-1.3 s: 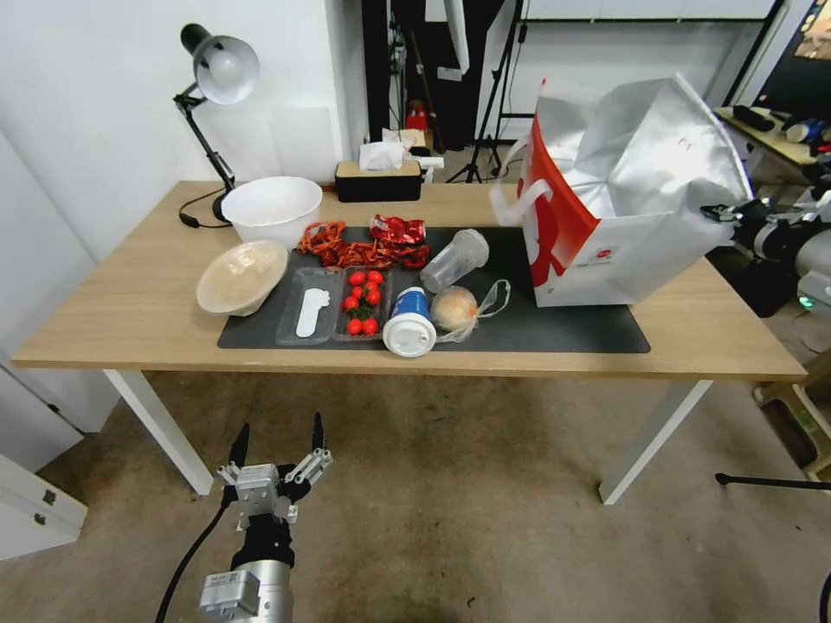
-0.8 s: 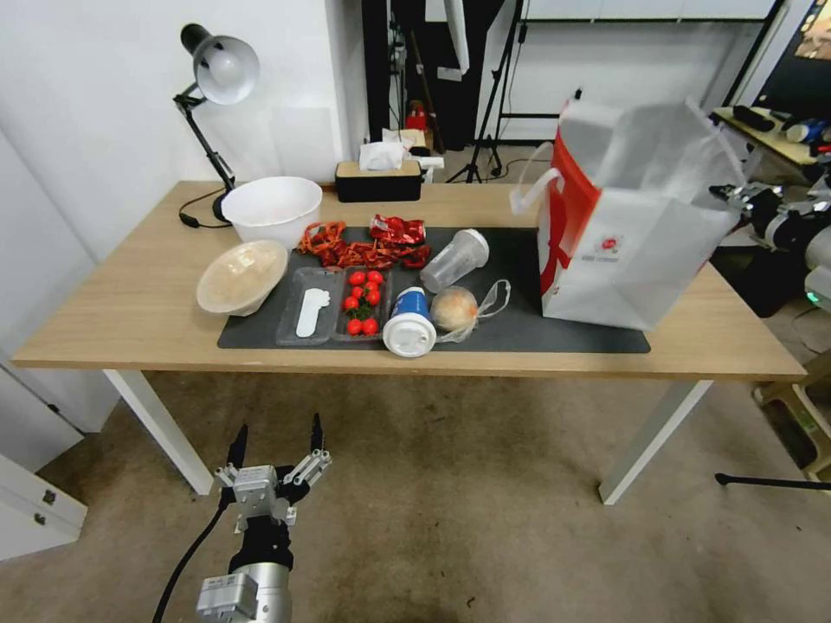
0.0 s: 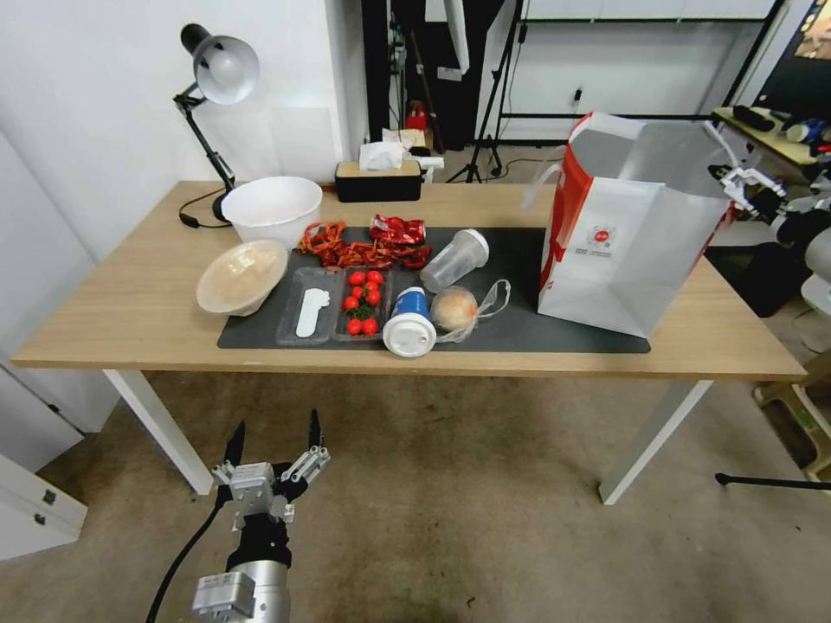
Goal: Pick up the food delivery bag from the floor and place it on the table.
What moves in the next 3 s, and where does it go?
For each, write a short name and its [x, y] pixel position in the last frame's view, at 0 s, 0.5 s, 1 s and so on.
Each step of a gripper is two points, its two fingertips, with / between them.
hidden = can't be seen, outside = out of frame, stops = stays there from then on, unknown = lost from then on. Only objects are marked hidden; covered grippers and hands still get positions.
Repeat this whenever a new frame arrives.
robot's left gripper: [247, 423]/[316, 411] [245, 418]/[315, 407] [243, 413]/[313, 401] [235, 406]/[307, 393] [234, 400]/[307, 389] [255, 402]/[324, 397] [264, 410]/[330, 408]
robot's right gripper: [756, 206]/[714, 166] [760, 200]/[713, 165] [778, 178]/[713, 158] [754, 180]/[680, 172] [696, 288]/[622, 292] [672, 361]/[607, 365] [654, 383]/[593, 384]

